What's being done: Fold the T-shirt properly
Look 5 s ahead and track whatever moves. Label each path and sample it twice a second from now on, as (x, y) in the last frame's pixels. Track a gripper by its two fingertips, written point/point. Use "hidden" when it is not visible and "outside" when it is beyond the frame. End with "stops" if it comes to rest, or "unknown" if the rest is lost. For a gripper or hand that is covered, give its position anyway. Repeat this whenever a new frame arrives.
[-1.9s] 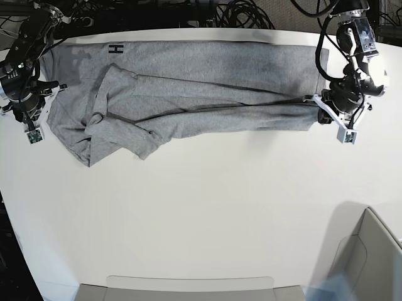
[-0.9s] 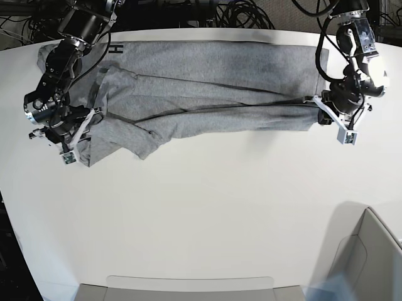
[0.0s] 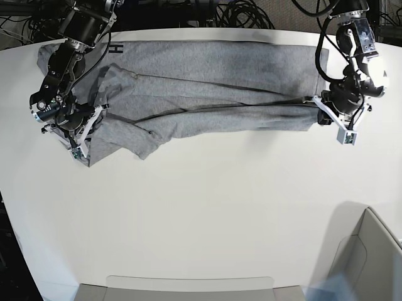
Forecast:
grey T-shirt with black lettering: (171, 91) (171, 91) (171, 91) (171, 91) (171, 91) (171, 90) (171, 90) (169, 86) (168, 83) stops
robot's left gripper: (315, 118)/(314, 117) (312, 117)/(310, 117) (311, 116)/(310, 116) (311, 116)/(310, 116) (312, 116)/(310, 116) (312, 116)/(310, 116) (314, 113)/(312, 113) (320, 95)/(319, 95) (299, 70)/(298, 69) (300, 75)/(299, 74) (300, 76)/(299, 75)
robot's right gripper: (87, 129)/(87, 130) (79, 138)/(78, 138) (74, 134)/(73, 135) (89, 143)/(88, 144) (94, 136)/(93, 136) (90, 140)/(89, 140) (76, 142)/(75, 142) (68, 119)/(68, 119) (76, 100)/(72, 102) (83, 116)/(70, 123) (103, 119)/(90, 126)

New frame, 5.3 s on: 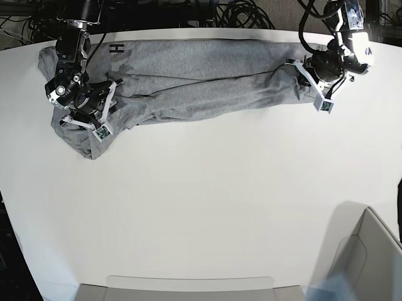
grey T-shirt with black lettering: (167, 83) (167, 82) (167, 82) (167, 81) (167, 79) (166, 78) (165, 77) (166, 77) (167, 83) (169, 98) (171, 110)
robot's left gripper: (300, 76)/(299, 75) (298, 75)/(296, 75) (298, 75)/(296, 75) (298, 75)/(296, 74) (298, 76)/(297, 75) (298, 62)/(297, 61) (323, 66)/(313, 63) (329, 88)/(321, 86) (298, 88)/(291, 85) (298, 129)/(291, 128) (330, 158)/(321, 158)
robot's right gripper: (109, 112)/(97, 118) (100, 117)/(99, 117) (95, 108)/(94, 109) (95, 101)/(94, 101) (77, 98)/(76, 99) (83, 82)/(81, 83) (88, 75)/(79, 80) (85, 93)/(72, 98) (119, 98)/(107, 104) (122, 103)/(111, 109) (123, 104)/(111, 109)

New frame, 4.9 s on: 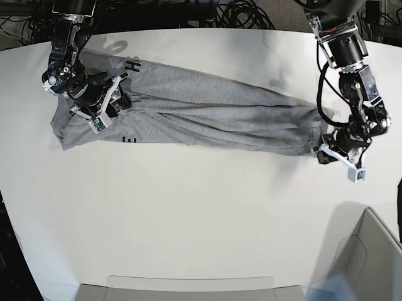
grey T-shirt with black lettering: (171, 110) (172, 111) (172, 111) (173, 112) (173, 112) (172, 111) (172, 112) (175, 113) (169, 112) (157, 109) (150, 108)
robot's left gripper: (321, 154)/(314, 154) (341, 142)/(330, 143) (319, 132)/(307, 132) (321, 134)/(310, 135) (330, 130)/(319, 132) (305, 122)/(299, 121) (309, 122)/(308, 122) (328, 141)/(326, 141) (299, 131)/(298, 130) (234, 117)/(233, 116) (194, 119)/(192, 118)
robot's right gripper: (123, 104)/(112, 109) (123, 106)/(111, 111) (123, 106)/(112, 111) (120, 105)/(109, 111) (120, 105)/(109, 111) (120, 105)/(109, 111) (120, 105)/(109, 111) (123, 109)/(111, 115) (126, 111)/(114, 117) (129, 111)/(117, 116) (133, 110)/(121, 116)

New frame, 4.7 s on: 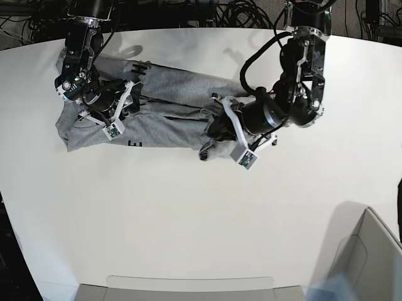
grey T-shirt with black lettering: (153, 108) (149, 108) (147, 107) (147, 107) (147, 107) (147, 107) (146, 107) (140, 110) (133, 113) (126, 116) (137, 123)
robot's left gripper: (210, 127)/(209, 126) (186, 118)/(184, 117) (173, 114)/(172, 113) (172, 129)/(167, 126) (197, 93)/(196, 93) (197, 92)/(197, 92) (197, 92)/(196, 92) (197, 92)/(196, 92) (197, 92)/(196, 92) (192, 104)/(192, 103) (265, 101)/(265, 101)
robot's right gripper: (132, 110)/(120, 116) (133, 110)/(121, 116) (134, 110)/(122, 116) (134, 110)/(122, 116) (127, 126)/(113, 132) (65, 110)/(53, 110) (68, 95)/(60, 92) (97, 105)/(90, 104) (115, 110)/(112, 110) (78, 122)/(76, 121) (83, 144)/(80, 145)

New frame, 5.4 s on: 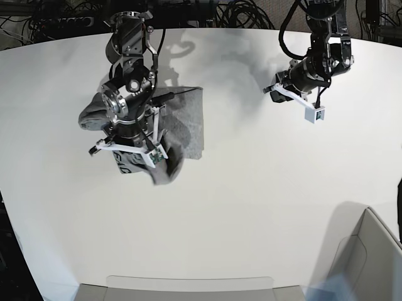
grey T-shirt with black lettering: (151, 129) (160, 129) (172, 129) (181, 126) (177, 124) stops
robot's left gripper: (267, 96)/(266, 96) (266, 96)/(265, 96) (266, 92)/(265, 93) (265, 89)/(264, 89) (262, 89)/(262, 89) (264, 89)/(263, 89) (255, 123)/(255, 123) (217, 131)/(212, 130) (209, 120)/(202, 119) (210, 125)/(210, 125) (250, 161)/(249, 161)
robot's right gripper: (128, 148)/(125, 149) (161, 144)/(158, 146) (187, 142)/(173, 152) (193, 128)/(181, 139) (202, 135)/(193, 147) (235, 128)/(226, 143) (131, 182)/(128, 183) (84, 135)/(81, 136) (84, 126)/(81, 126) stops

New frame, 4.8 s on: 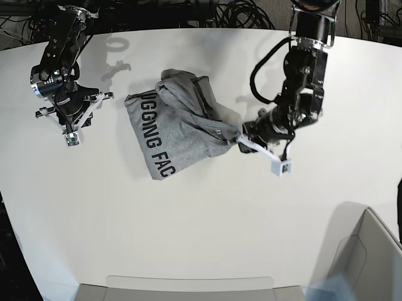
grey T-shirt with black lettering: (177, 122) (176, 122) (178, 123) (182, 122) (186, 123) (190, 124) (195, 125) (206, 134) (211, 143) (226, 152) (278, 162)
robot's left gripper: (233, 143)/(233, 143) (222, 139)/(222, 139) (155, 103)/(154, 103) (218, 94)/(218, 94) (175, 96)/(175, 96) (199, 109)/(199, 109) (179, 85)/(178, 85) (228, 119)/(228, 119) (239, 154)/(239, 154) (191, 129)/(191, 129) (281, 129)/(280, 129)
robot's right gripper: (84, 123)/(81, 124) (81, 126)/(78, 127) (41, 116)/(39, 116) (44, 115)/(42, 114) (46, 115)/(43, 114) (64, 119)/(61, 120) (129, 173)/(128, 173) (142, 132)/(142, 132) (103, 144)/(103, 144) (64, 129)/(64, 129) (67, 130)/(66, 130)

